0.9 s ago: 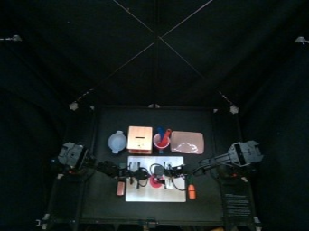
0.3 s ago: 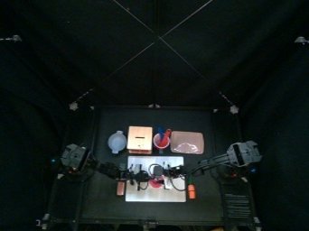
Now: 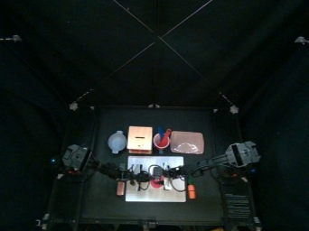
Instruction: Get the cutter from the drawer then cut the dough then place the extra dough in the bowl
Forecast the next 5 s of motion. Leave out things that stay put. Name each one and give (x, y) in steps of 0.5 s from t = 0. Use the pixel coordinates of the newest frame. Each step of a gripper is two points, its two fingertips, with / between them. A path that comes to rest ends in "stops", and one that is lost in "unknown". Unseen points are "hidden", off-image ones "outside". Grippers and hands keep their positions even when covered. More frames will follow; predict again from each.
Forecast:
pink dough: (156, 181) (156, 181) (156, 181) (156, 180) (154, 180) (154, 180) (154, 180) (154, 180) (153, 178) (153, 177) (149, 164)
red dough cutter: (157, 179) (156, 180) (156, 179) (168, 175) (173, 174) stops
left gripper: (152, 179)/(152, 177) (152, 179)/(152, 177) (152, 179)/(152, 177) (151, 179)/(151, 177) (150, 178)/(150, 176) (149, 176)/(149, 175) (150, 179)/(150, 175) (150, 182)/(151, 177) (149, 180)/(149, 176) (148, 178)/(148, 176) (148, 165)/(149, 163)
right gripper: (155, 182)/(155, 177) (154, 182)/(154, 177) (154, 181)/(154, 176) (166, 176)/(166, 172) (170, 176)/(170, 171) (169, 178)/(170, 170) (168, 178)/(169, 170) stops

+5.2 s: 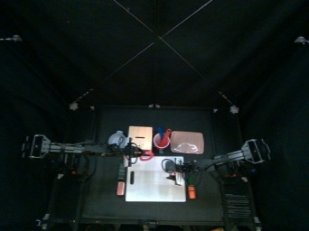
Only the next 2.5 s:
pink dough: (146, 156) (124, 143) (118, 141) stops
left gripper: (149, 156)/(149, 154) (123, 149)/(122, 139) (119, 140)/(118, 136) (120, 141)/(119, 138) (121, 141)/(120, 139) (122, 142)/(121, 140)
right gripper: (166, 178)/(168, 169) (166, 178)/(168, 169) (166, 178)/(168, 169) (165, 175)/(166, 167) (164, 171)/(164, 164) (162, 168)/(162, 161)

